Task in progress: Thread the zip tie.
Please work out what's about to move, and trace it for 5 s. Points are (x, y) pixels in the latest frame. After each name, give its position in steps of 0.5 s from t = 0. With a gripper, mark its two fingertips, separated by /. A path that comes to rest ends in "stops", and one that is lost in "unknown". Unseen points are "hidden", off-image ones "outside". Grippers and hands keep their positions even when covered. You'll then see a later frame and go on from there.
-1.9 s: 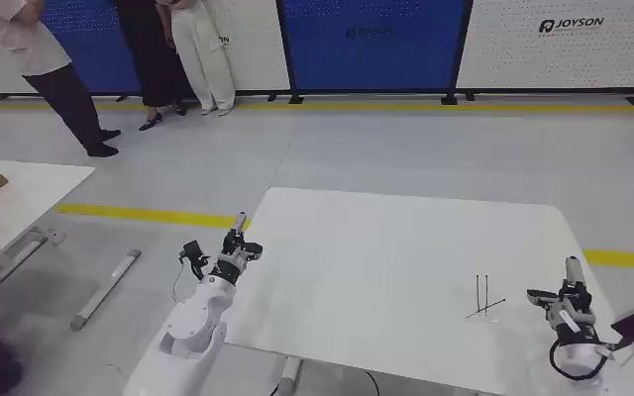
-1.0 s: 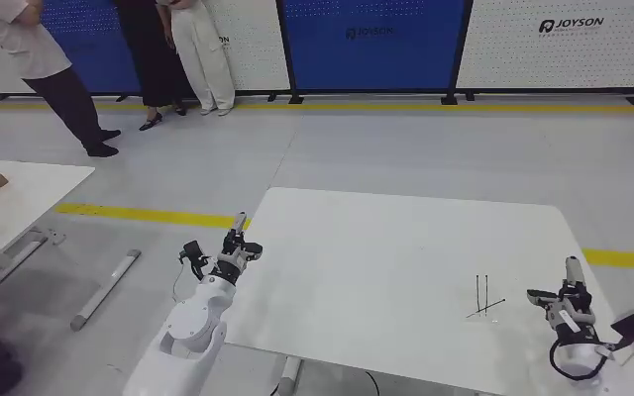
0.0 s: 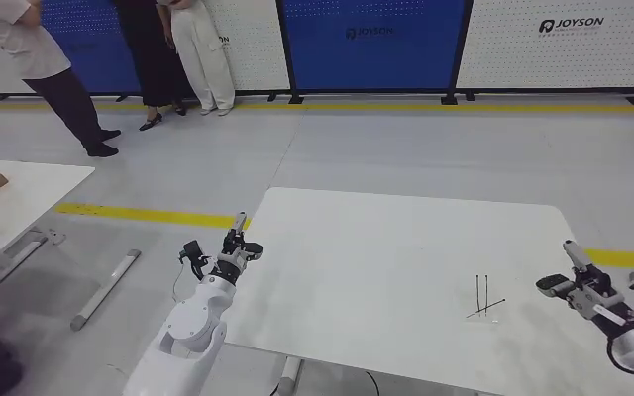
robot's right gripper: (567, 242)/(541, 278) (543, 248)/(540, 287) (528, 255)/(534, 296) (524, 263)/(533, 302) (510, 276)/(534, 309) (495, 290)/(524, 310) (492, 294)/(519, 307) (492, 289)/(518, 309) (495, 294)/(510, 307) (498, 295)/(508, 305) (499, 298)/(504, 302)

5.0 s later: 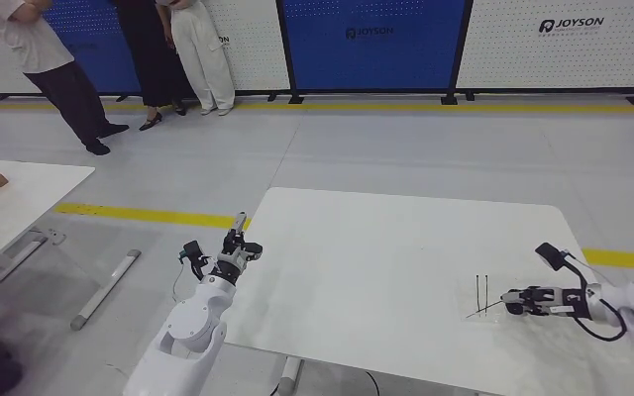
black zip tie: (486, 309) (488, 307) (493, 300) (494, 291) (462, 272) (458, 267) (439, 262) (422, 256) (406, 258) (398, 260) (392, 261)
robot's left gripper: (255, 245)/(242, 211) (255, 245)/(242, 211) (255, 245)/(242, 211) (255, 245)/(242, 211) (255, 245)/(242, 211) (256, 244)/(244, 211) (309, 258)/(306, 226) (325, 268)/(326, 240) (366, 291)/(381, 263) (379, 289)/(386, 256) (384, 288)/(390, 254)
robot's right gripper: (499, 298)/(504, 302) (503, 299)/(503, 300) (512, 289)/(512, 289) (514, 285)/(514, 285) (483, 267)/(483, 267) (480, 263)/(480, 263) (455, 260)/(455, 260) (450, 256)/(450, 256) (422, 259)/(422, 259) (404, 265)/(404, 265) (404, 264)/(404, 264)

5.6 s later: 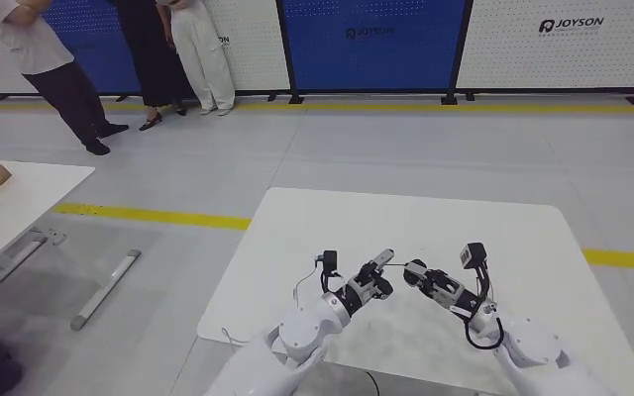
black zip tie: (385, 263) (385, 263) (385, 263) (385, 263) (385, 263) (382, 264) (377, 266) (371, 261) (365, 252) (360, 243) (363, 250)
robot's left gripper: (386, 282)/(392, 249) (395, 272)/(399, 257) (397, 263)/(398, 263) (391, 270)/(396, 250) (395, 259)/(395, 258) (393, 259)/(394, 259) (383, 264)/(383, 263) (389, 263)/(389, 263) (388, 260)/(388, 260) (371, 235)/(371, 235) (371, 248)/(372, 248)
robot's right gripper: (404, 264)/(404, 264) (404, 264)/(404, 264) (404, 264)/(404, 264) (404, 264)/(404, 264) (404, 264)/(404, 264) (405, 263)/(403, 269) (453, 251)/(430, 274) stops

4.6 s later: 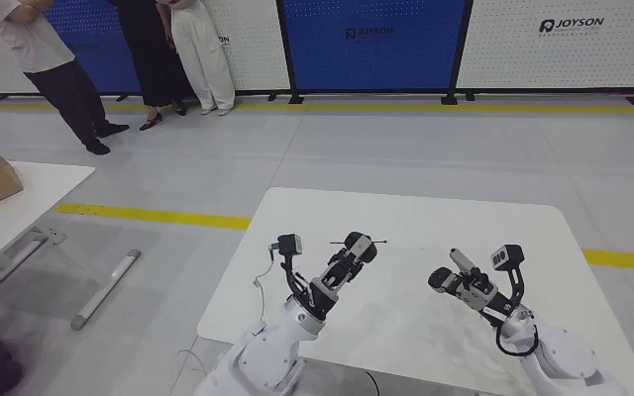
black zip tie: (359, 242) (364, 253) (370, 264) (365, 260) (359, 257) (374, 272) (375, 272) (396, 293) (396, 293) (394, 289) (390, 283)
robot's left gripper: (369, 235)/(369, 235) (375, 255)/(375, 255) (380, 273)/(380, 273) (373, 244)/(374, 244) (369, 250)/(369, 250) (384, 267)/(384, 267) (385, 268)/(385, 268) (407, 290)/(408, 290) (407, 290)/(408, 290) (407, 290)/(408, 290) (401, 279)/(401, 278)
robot's right gripper: (453, 251)/(430, 274) (453, 251)/(430, 274) (453, 251)/(430, 274) (453, 251)/(430, 274) (453, 251)/(430, 274) (453, 251)/(430, 274) (453, 251)/(430, 274) (453, 251)/(430, 274) (453, 251)/(430, 274) (482, 252)/(463, 274) (484, 252)/(469, 276)

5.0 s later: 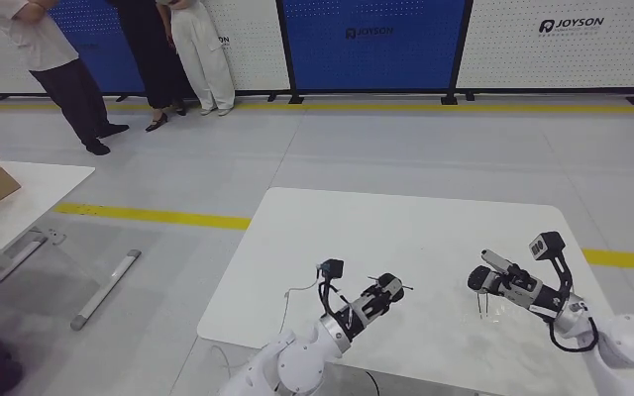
black zip tie: (390, 283) (379, 267) stops
robot's left gripper: (401, 279)/(401, 278) (389, 262)/(390, 262) stops
robot's right gripper: (484, 252)/(469, 276) (484, 252)/(469, 275) (486, 274)/(511, 285) (479, 281)/(510, 289) (461, 298)/(503, 299) (456, 291)/(502, 297) (454, 289)/(503, 296) (457, 287)/(498, 295) (463, 291)/(493, 296) (463, 292)/(489, 298) (463, 293)/(485, 297)

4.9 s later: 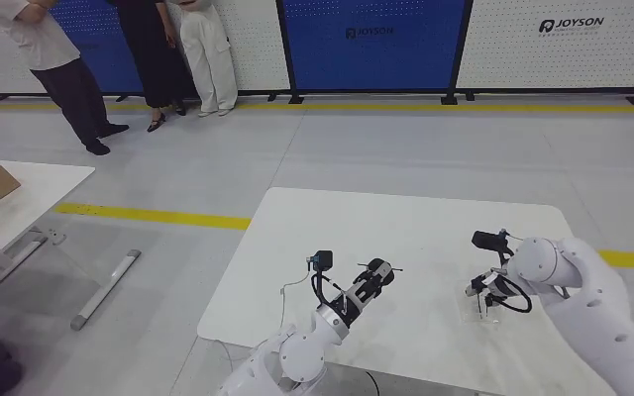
black zip tie: (478, 297) (478, 297) (477, 296) (478, 293) (482, 285) (480, 282) (465, 267) (453, 259) stops
robot's right gripper: (463, 293)/(485, 297) (464, 293)/(480, 297) (465, 294)/(480, 297) (473, 294)/(474, 294) (478, 285)/(478, 285) (482, 283)/(483, 283) (465, 252)/(465, 252) (451, 256)/(452, 256) (447, 253)/(447, 253) stops

